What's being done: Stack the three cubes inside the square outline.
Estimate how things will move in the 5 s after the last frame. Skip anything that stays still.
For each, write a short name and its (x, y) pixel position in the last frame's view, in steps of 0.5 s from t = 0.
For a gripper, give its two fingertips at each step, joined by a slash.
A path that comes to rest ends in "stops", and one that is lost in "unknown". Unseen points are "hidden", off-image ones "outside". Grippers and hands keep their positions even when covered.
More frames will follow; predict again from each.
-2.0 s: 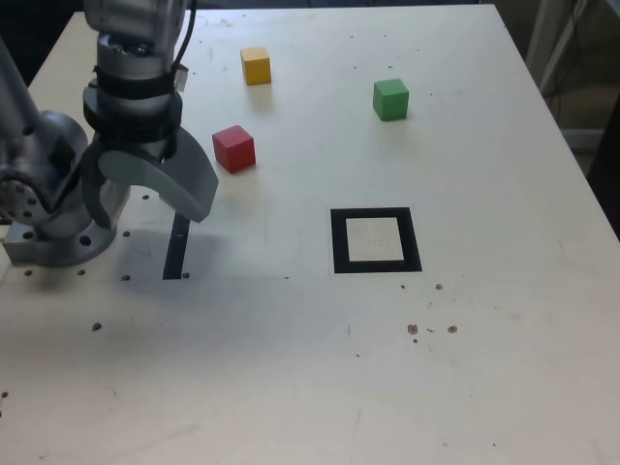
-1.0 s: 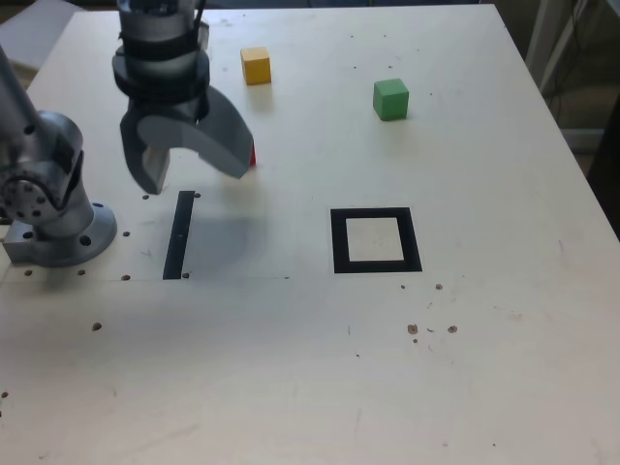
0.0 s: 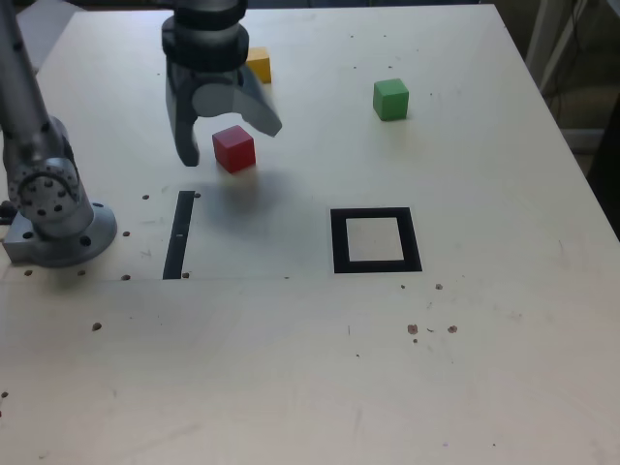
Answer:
red cube: (233, 149) (233, 149) (233, 149) (234, 149) (234, 149) (229, 151) (234, 150) (263, 153) (300, 175) (337, 197) (368, 216)
gripper: (269, 155)/(192, 157) (259, 145)/(190, 148) (268, 157)/(204, 160) (268, 154)/(210, 160) (250, 162)/(212, 167) (220, 167)/(212, 168) (226, 165)/(219, 166) (256, 167)/(248, 167) (296, 185)/(288, 184) (341, 206)/(333, 205) (361, 229)/(352, 228)

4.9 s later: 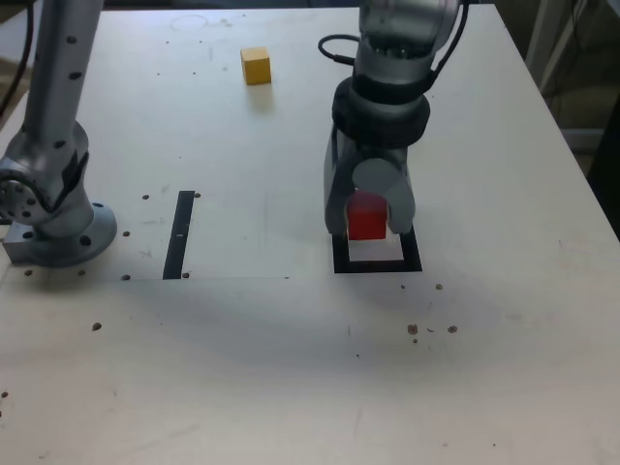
red cube: (366, 214) (375, 222) (378, 227) (373, 228) stops
gripper: (357, 226)/(349, 225) (371, 238)/(363, 237) (369, 237)/(357, 235) (418, 243)/(350, 234) (411, 232)/(332, 219) (369, 156)/(290, 142) (335, 72)/(262, 68) (320, 41)/(253, 38) (285, 34)/(222, 27) (284, 64)/(226, 54) (281, 77)/(228, 67)

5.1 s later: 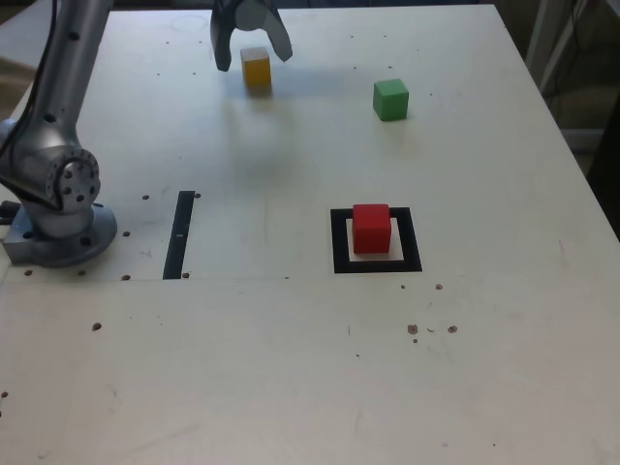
yellow cube: (256, 66) (256, 66) (252, 65) (248, 64) (257, 72) (281, 110) (309, 144) (341, 162) (351, 170) (356, 177) (363, 185)
gripper: (276, 78)/(229, 69) (264, 84)/(238, 80) (248, 82)/(238, 81) (238, 77)/(238, 77) (239, 85)/(239, 85) (266, 125)/(266, 125) (290, 157)/(290, 157) (328, 178)/(328, 178) (331, 185)/(331, 185) (339, 194)/(339, 194) (350, 208)/(350, 208)

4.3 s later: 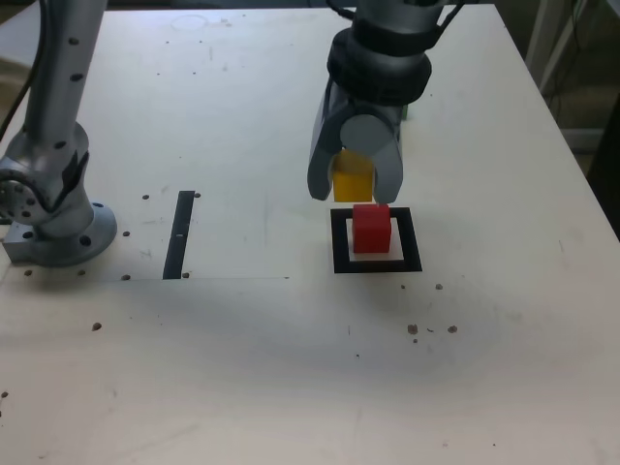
yellow cube: (354, 174) (360, 182) (367, 190) (373, 198) stops
gripper: (334, 190)/(334, 190) (347, 205)/(347, 205) (355, 212)/(352, 211) (376, 221)/(353, 214) (415, 233)/(346, 212) (419, 224)/(336, 199) (393, 157)/(312, 135) (394, 84)/(321, 73) (420, 85)/(353, 78) (442, 113)/(378, 105) (433, 107)/(371, 98)

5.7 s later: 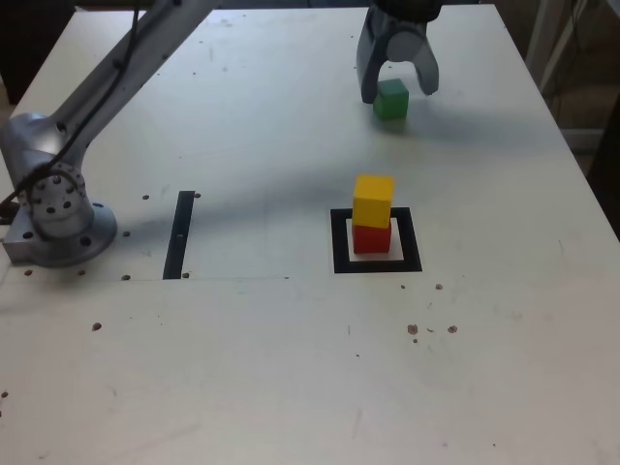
green cube: (390, 100) (388, 101) (379, 104) (339, 95) (319, 107) (337, 140) (354, 158) (364, 165) (370, 166) (373, 167) (373, 171)
gripper: (384, 100)/(378, 99) (376, 106)/(375, 106) (369, 106)/(369, 106) (322, 97)/(322, 97) (293, 109)/(293, 109) (327, 153)/(327, 153) (342, 160)/(342, 160) (352, 169)/(352, 169) (361, 170)/(361, 170) (404, 187)/(359, 173) (437, 195)/(350, 167)

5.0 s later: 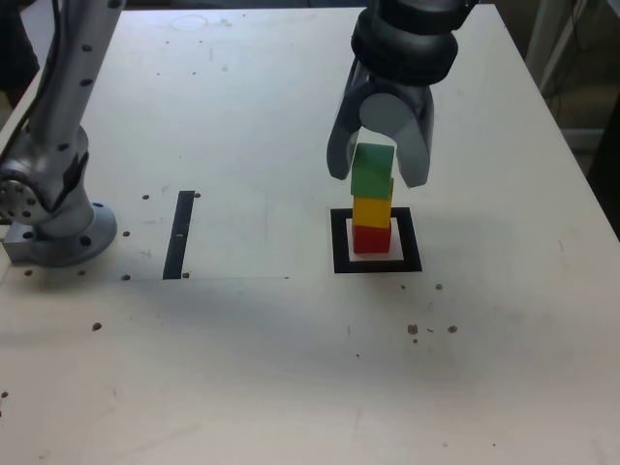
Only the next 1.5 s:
gripper: (437, 195)/(350, 167) (414, 163)/(322, 138) (316, 125)/(221, 101) (242, 168)/(153, 138)

